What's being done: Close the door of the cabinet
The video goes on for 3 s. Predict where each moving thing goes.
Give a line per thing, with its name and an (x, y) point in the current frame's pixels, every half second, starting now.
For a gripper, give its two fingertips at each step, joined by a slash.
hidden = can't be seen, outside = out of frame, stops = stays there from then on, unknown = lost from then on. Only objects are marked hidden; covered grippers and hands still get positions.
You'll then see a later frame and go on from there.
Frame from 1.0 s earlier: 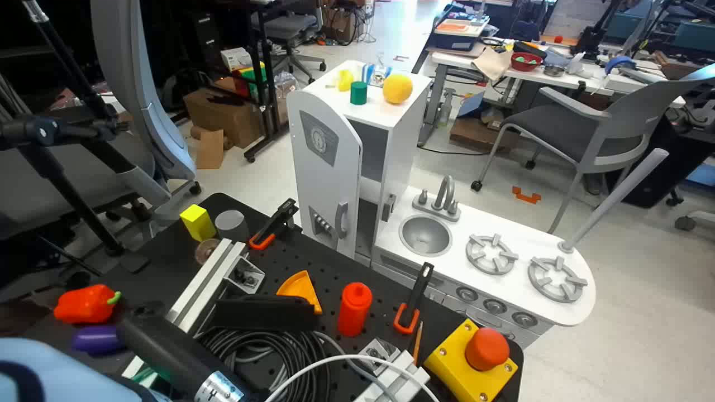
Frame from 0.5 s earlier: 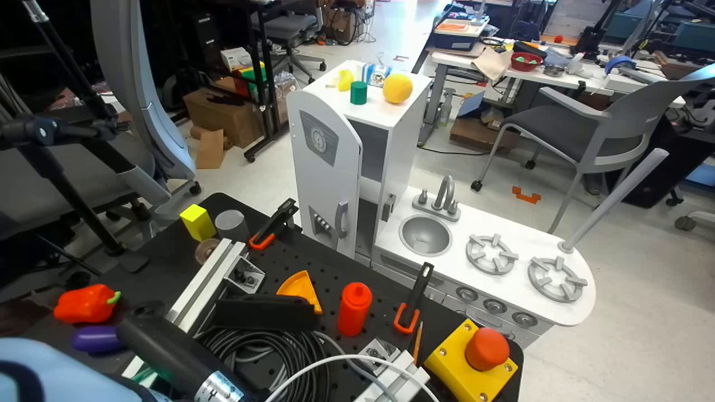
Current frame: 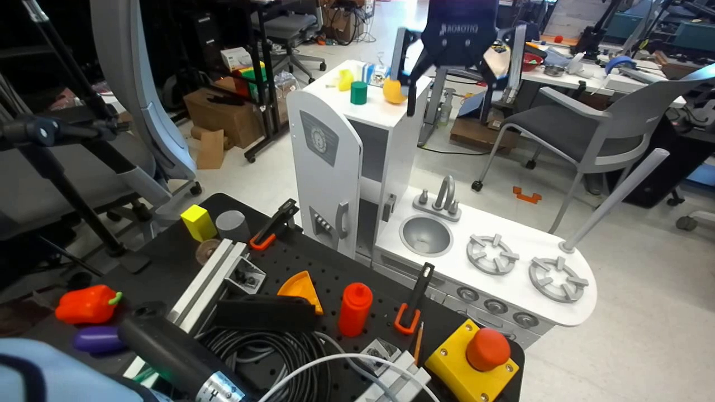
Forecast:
gripper: (479, 116)/(414, 112) (434, 159)/(386, 157) (408, 153)/(365, 156) (402, 146)/(360, 152) (428, 146)/(387, 151) (438, 141)/(396, 147) (450, 114)/(400, 122)

